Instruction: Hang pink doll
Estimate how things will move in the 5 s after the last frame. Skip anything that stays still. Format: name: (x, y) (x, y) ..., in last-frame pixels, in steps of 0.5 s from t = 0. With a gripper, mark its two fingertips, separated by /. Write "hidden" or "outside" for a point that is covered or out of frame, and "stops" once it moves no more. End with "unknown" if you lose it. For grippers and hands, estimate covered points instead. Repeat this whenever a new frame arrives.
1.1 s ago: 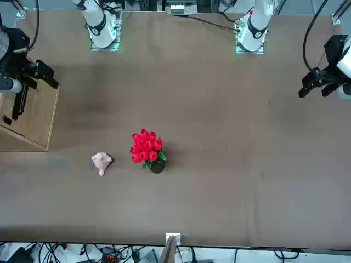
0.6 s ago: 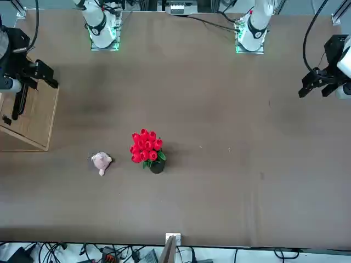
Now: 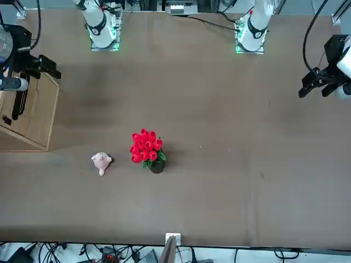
pink plush doll: (101, 162) (101, 162) (101, 162) (101, 162) (101, 162) (101, 162) (101, 162) (101, 162) (101, 162) (86, 154) (47, 142)
left gripper: (59, 78)/(60, 74) (62, 89)/(65, 86) (71, 124)/(79, 119) (92, 162)/(100, 156) (100, 171)/(105, 164) (102, 173)/(107, 162) (104, 171)/(107, 160) (105, 169)/(107, 159) (105, 168)/(106, 161) (87, 162)/(90, 155) (43, 151)/(50, 143)

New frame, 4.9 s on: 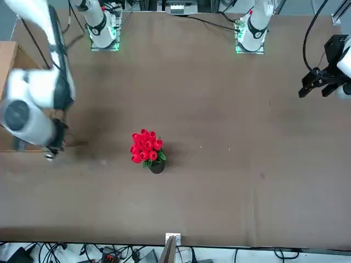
pink plush doll: (54, 146) (26, 130) (26, 133) (25, 136) (28, 139) (26, 135) (25, 131) (26, 132) (27, 133) (29, 131) (29, 131)
left gripper: (50, 156)/(56, 148) (20, 136)/(31, 128) (19, 140)/(31, 131) (18, 143)/(31, 133) (20, 146)/(34, 137) (17, 141)/(31, 133) (15, 135)/(31, 129) (16, 136)/(31, 131) (16, 138)/(32, 133) (25, 138)/(31, 115) (28, 127)/(39, 124)

